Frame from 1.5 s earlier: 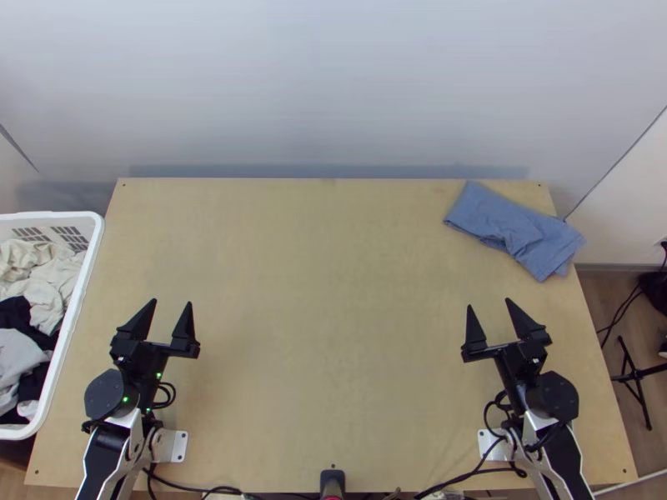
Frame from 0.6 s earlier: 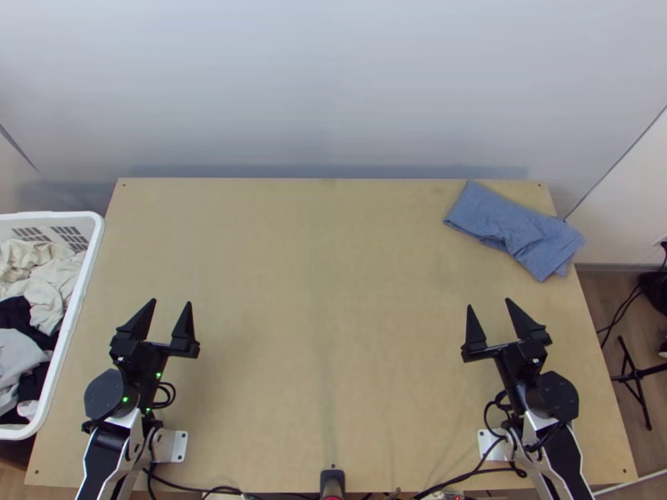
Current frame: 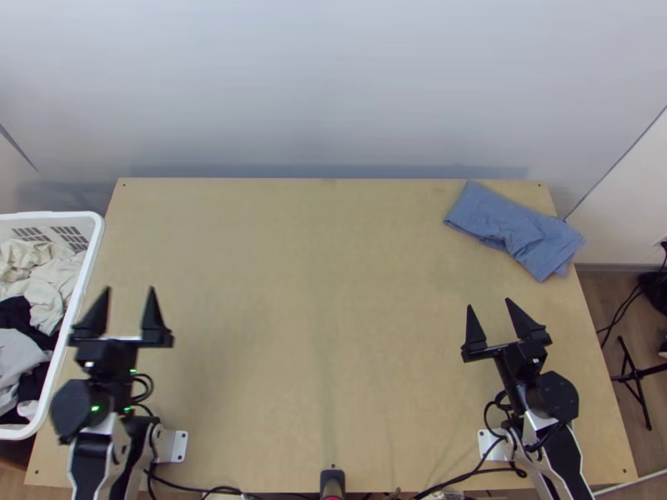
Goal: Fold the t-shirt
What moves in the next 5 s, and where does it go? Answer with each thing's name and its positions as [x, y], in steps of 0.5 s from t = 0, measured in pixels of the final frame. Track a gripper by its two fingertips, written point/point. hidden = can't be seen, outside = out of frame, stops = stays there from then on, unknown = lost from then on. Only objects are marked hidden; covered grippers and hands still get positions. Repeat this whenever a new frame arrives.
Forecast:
light grey t-shirt: [15, 362] [15, 362] [15, 361] [14, 359] [11, 349] [15, 310] [71, 284] [158, 281] [292, 282] [308, 265] [253, 285]
robot's left gripper: [115, 286]/[160, 288] outside/[45, 205] outside outside/[15, 321] [15, 349]/[26, 343] outside [84, 169]/[84, 169] [245, 216]/[245, 216] [347, 207]/[347, 207] [238, 75]/[238, 75] [151, 192]/[151, 192]

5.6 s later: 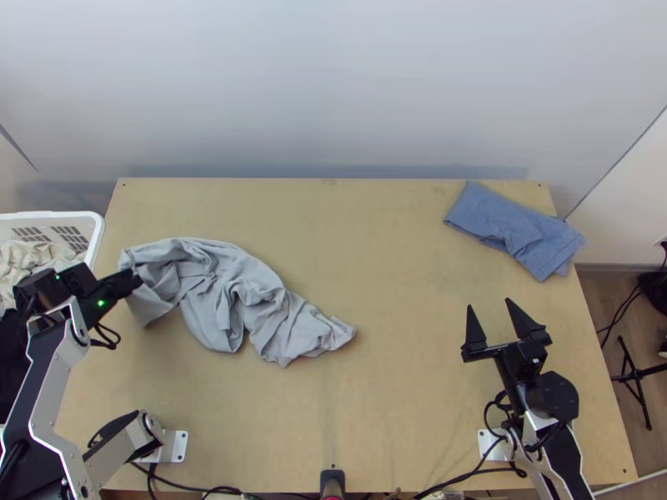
robot's left gripper: [132, 271]/[132, 271] [110, 283]/[139, 273] [68, 292]/[107, 279] [63, 295]/[104, 281] [75, 290]/[115, 276] [78, 282]/[117, 268] [81, 279]/[120, 265] [82, 277]/[121, 264] [80, 275]/[119, 262] [78, 267]/[117, 254] [77, 256]/[117, 244]
robot's right gripper: [465, 306]/[505, 298] [465, 306]/[505, 298] [463, 307]/[502, 299] [454, 310]/[492, 297] [390, 295]/[425, 266] [290, 299]/[312, 262] [259, 305]/[268, 278] [252, 303]/[257, 285] [252, 300]/[256, 286] [263, 290]/[264, 288] [289, 257]/[290, 256]

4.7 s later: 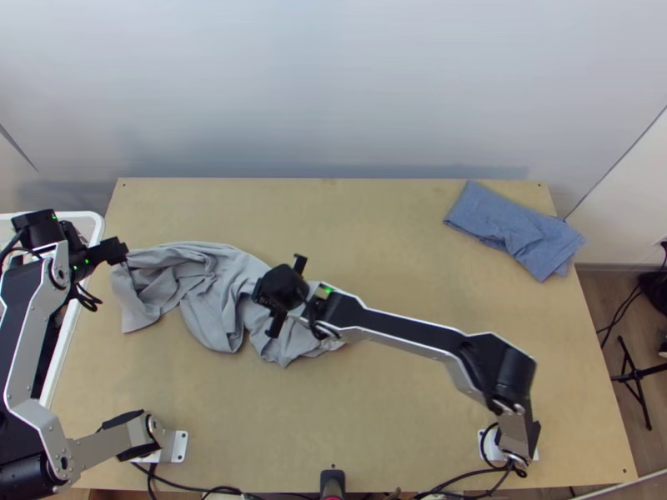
light grey t-shirt: [232, 299] [246, 295] [260, 290] [289, 281] [323, 271] [324, 271] [324, 271] [323, 272] stops
robot's left gripper: [76, 262]/[115, 249] [83, 253]/[123, 244] [125, 274]/[163, 282] [150, 292]/[178, 318] [189, 296]/[208, 328] [209, 291]/[217, 303] [202, 299]/[218, 324] [216, 280]/[216, 280] [199, 217]/[199, 217] [233, 201]/[233, 201] [207, 179]/[233, 183]
robot's right gripper: [266, 282]/[266, 281] [315, 242]/[315, 241] [354, 225]/[355, 224] [391, 204]/[392, 203] [432, 193]/[433, 193] [435, 195]/[436, 195] [427, 197]/[428, 197] [423, 202]/[424, 201] [420, 207]/[421, 207] [410, 221]/[411, 221] [418, 217]/[419, 216]

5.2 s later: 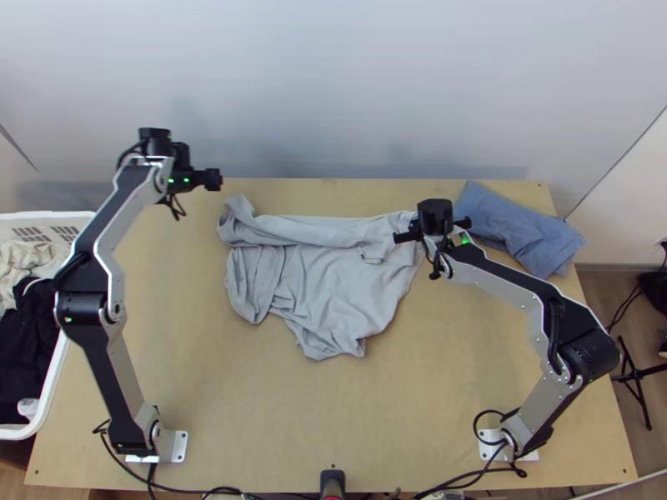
robot's left gripper: [190, 179]/[220, 180] [196, 211]/[220, 210] [203, 211]/[221, 211] [212, 210]/[230, 211] [225, 204]/[242, 205] [232, 200]/[249, 201] [245, 200]/[245, 200] [230, 197]/[246, 198] [241, 201]/[257, 202] [246, 193]/[246, 193] [204, 161]/[204, 161]
robot's right gripper: [423, 214]/[424, 214] [422, 214]/[423, 214] [420, 213]/[421, 213] [419, 213]/[420, 213] [419, 216]/[420, 215] [417, 216]/[418, 216] [416, 215]/[417, 214] [415, 215]/[416, 215] [414, 216]/[415, 215] stops

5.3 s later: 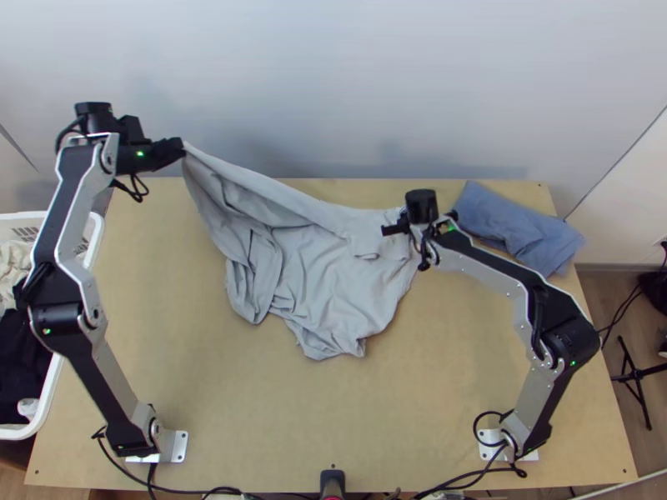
light grey t-shirt: [306, 255] [300, 235] [287, 161] [318, 115] [322, 214] [327, 314] [326, 342] [321, 321] [317, 300] [315, 292] [315, 292]
robot's left gripper: [183, 152]/[183, 152] [135, 116]/[135, 116] [40, 54]/[40, 54] outside outside [139, 253]/[139, 253] [181, 241]/[181, 241] [192, 201]/[192, 201] [184, 184]/[202, 180] [160, 182]/[190, 174] [152, 240]/[186, 238]
robot's right gripper: [412, 210]/[413, 209] [422, 165]/[423, 165] [470, 52]/[471, 52] outside outside [475, 212]/[476, 212] [440, 229]/[441, 229] [443, 197]/[443, 197] [433, 171]/[454, 176] [451, 193]/[481, 213] [444, 281]/[469, 297]

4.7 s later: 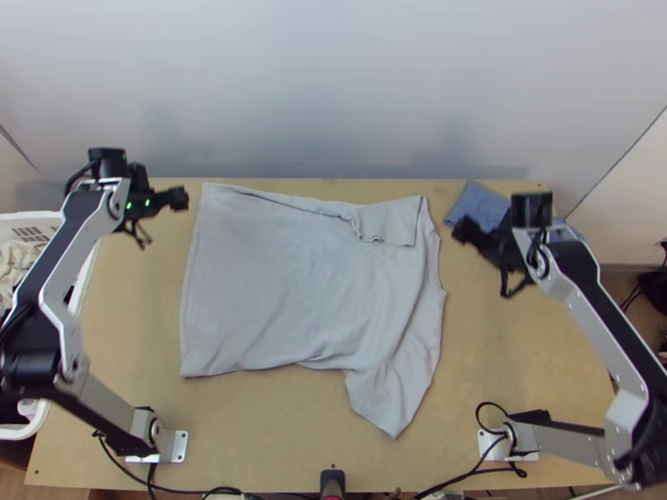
light grey t-shirt: [315, 292] [315, 292] [315, 292] [315, 292] [315, 292] [315, 292] [315, 292] [315, 292] [315, 275] [311, 208] [318, 154]
robot's left gripper: [155, 205]/[187, 199] [153, 265]/[187, 267] [152, 299]/[187, 304] [150, 303]/[186, 308] [141, 305]/[176, 313] [147, 344]/[171, 366] [160, 365]/[176, 384] [181, 371]/[192, 383] [191, 313]/[191, 313] [166, 195]/[166, 195] [11, 82]/[11, 82]
robot's right gripper: [450, 230]/[478, 250] [438, 312]/[464, 326] [437, 347]/[453, 354] [426, 357]/[443, 362] [428, 355]/[430, 355] [430, 351]/[430, 351] [430, 349]/[431, 349] [430, 348]/[431, 348] [447, 298]/[448, 298] [472, 183]/[473, 183] [638, 66]/[639, 67]

